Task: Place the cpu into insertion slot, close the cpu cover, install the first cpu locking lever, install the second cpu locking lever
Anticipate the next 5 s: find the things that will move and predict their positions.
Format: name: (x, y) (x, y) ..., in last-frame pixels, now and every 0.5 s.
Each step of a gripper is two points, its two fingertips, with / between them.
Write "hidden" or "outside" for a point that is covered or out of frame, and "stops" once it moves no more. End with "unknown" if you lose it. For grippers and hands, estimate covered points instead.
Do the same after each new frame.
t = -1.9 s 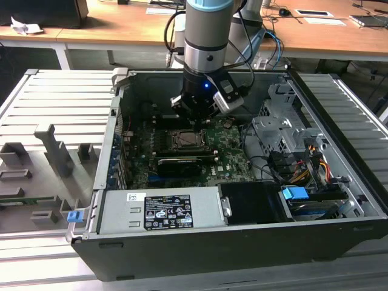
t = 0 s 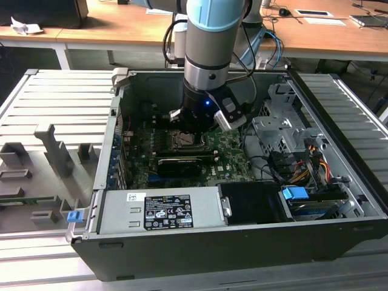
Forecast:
metal cpu locking lever: (199, 141) (195, 141) (192, 142) (190, 143) (189, 144) (188, 146) (187, 147) stops
gripper: (197, 143)/(196, 143) (190, 144)/(190, 144) (184, 146)/(184, 146) (182, 149)/(182, 149) (181, 149)/(180, 149) (178, 150)/(178, 150) (174, 149)/(174, 149) (172, 150)/(172, 150) (172, 150)/(171, 150) (171, 147)/(171, 147) (171, 144)/(171, 144)

